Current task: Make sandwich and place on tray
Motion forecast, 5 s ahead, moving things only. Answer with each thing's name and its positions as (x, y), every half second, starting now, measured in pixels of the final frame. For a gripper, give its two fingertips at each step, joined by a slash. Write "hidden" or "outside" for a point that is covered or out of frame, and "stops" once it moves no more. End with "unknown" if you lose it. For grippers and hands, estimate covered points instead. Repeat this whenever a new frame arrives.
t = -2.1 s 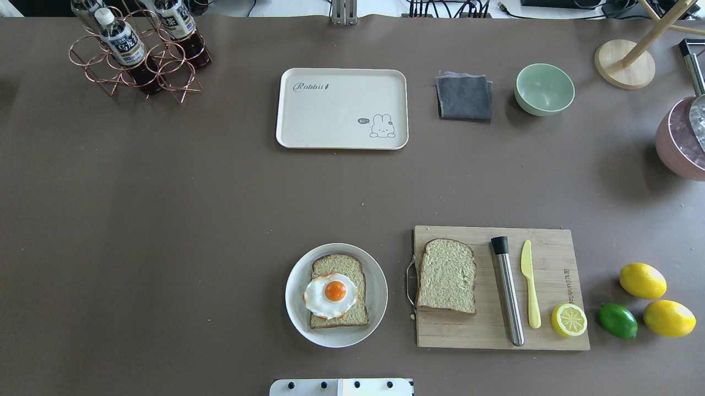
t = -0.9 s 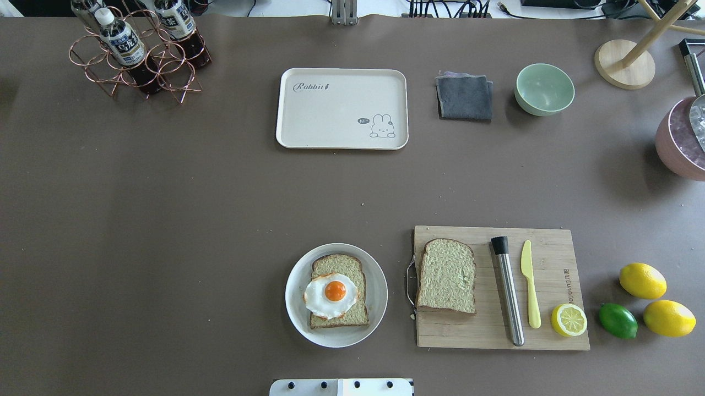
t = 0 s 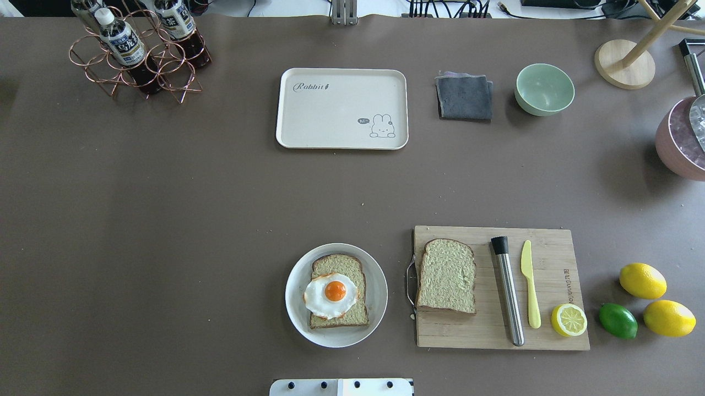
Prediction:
robot's left gripper: outside outside outside outside outside outside/(22, 106) (26, 116)/(63, 113) (54, 123)/(91, 120) (58, 120)/(95, 117) stops
robot's right gripper: outside outside outside outside (655, 135)/(689, 123) (533, 167)/(571, 164) (462, 229)/(502, 233) (459, 265)/(498, 268) (458, 279)/(493, 284) (456, 291)/(485, 295) (458, 299)/(484, 302)

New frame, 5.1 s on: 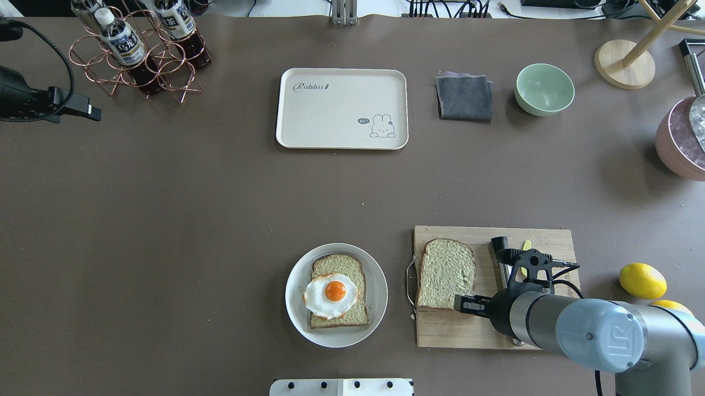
slice of bread: (447, 277) (447, 277) (447, 277) (447, 279) (445, 274) (442, 263) (368, 242) (336, 265) (334, 276) (336, 284) (337, 291)
robot's right gripper: (458, 299)/(484, 302) (458, 299)/(480, 302) (461, 303)/(473, 305) (460, 306)/(473, 307) (464, 294)/(466, 294) (443, 271)/(445, 271) (372, 269)/(374, 269) (351, 288)/(353, 287) (358, 298)/(360, 298) (360, 308)/(362, 308) (360, 313)/(362, 313)

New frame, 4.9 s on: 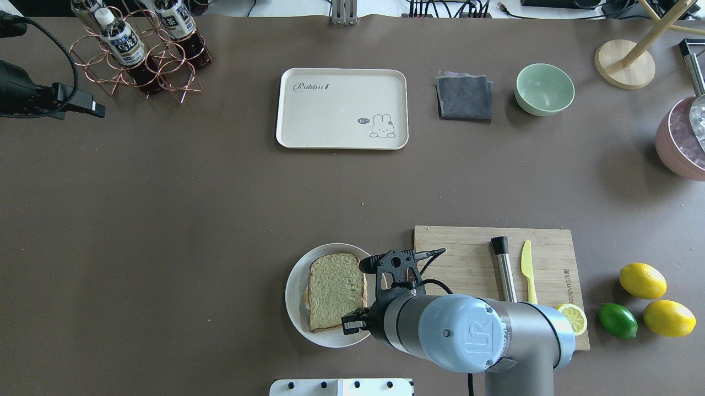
slice of bread: (338, 291) hidden hidden hidden hidden hidden hidden hidden hidden hidden (339, 277)
robot's left gripper: (65, 116)/(102, 114) (66, 116)/(103, 114) (67, 115)/(105, 113) (97, 128)/(134, 125) (156, 159)/(193, 152) (206, 211)/(243, 204) (240, 261)/(279, 256) (269, 288)/(297, 284) (277, 292)/(297, 290) (286, 292)/(300, 290) (293, 291)/(294, 291)
robot's right gripper: (360, 313)/(362, 313) (353, 312)/(370, 307) (350, 285)/(394, 276) (412, 204)/(456, 197) (536, 130)/(579, 118) (675, 99)/outside outside outside stops

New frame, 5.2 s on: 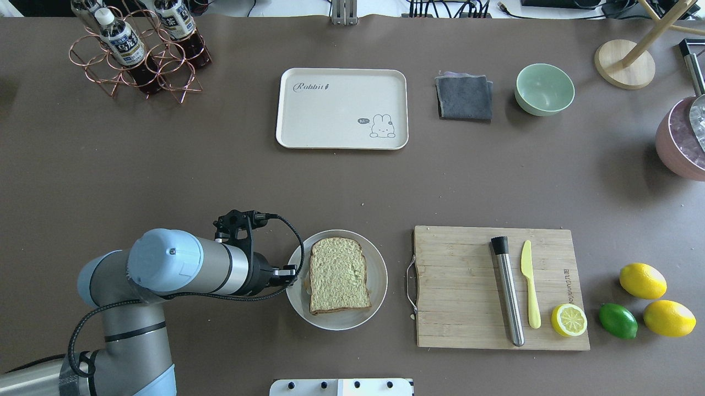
slice of bread: (337, 275) (333, 216) (333, 145) (336, 93) (340, 88) (347, 95) stops
slice of bread: (339, 277) (336, 220) (336, 150) (338, 99) (342, 96) (348, 103) stops
fried egg: (332, 280) (327, 222) (328, 151) (331, 100) (336, 96) (341, 103) stops
round white plate: (336, 279) (333, 222) (333, 152) (334, 100) (338, 95) (343, 102) stops
robot's left gripper: (291, 280)/(291, 280) (282, 230)/(283, 229) (287, 151)/(288, 151) (289, 100)/(290, 100) (299, 98)/(300, 98) (296, 102)/(307, 100) (269, 104)/(302, 98) (218, 117)/(250, 110) (117, 126)/(150, 122) outside/(29, 144) outside

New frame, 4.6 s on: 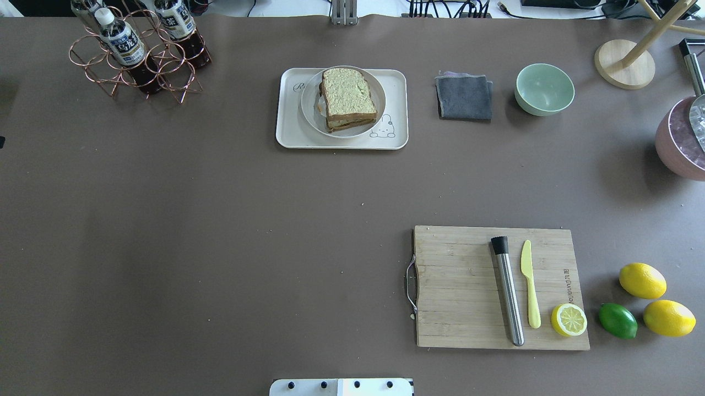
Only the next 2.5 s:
robot's left gripper: outside/(0, 145) outside outside outside outside outside

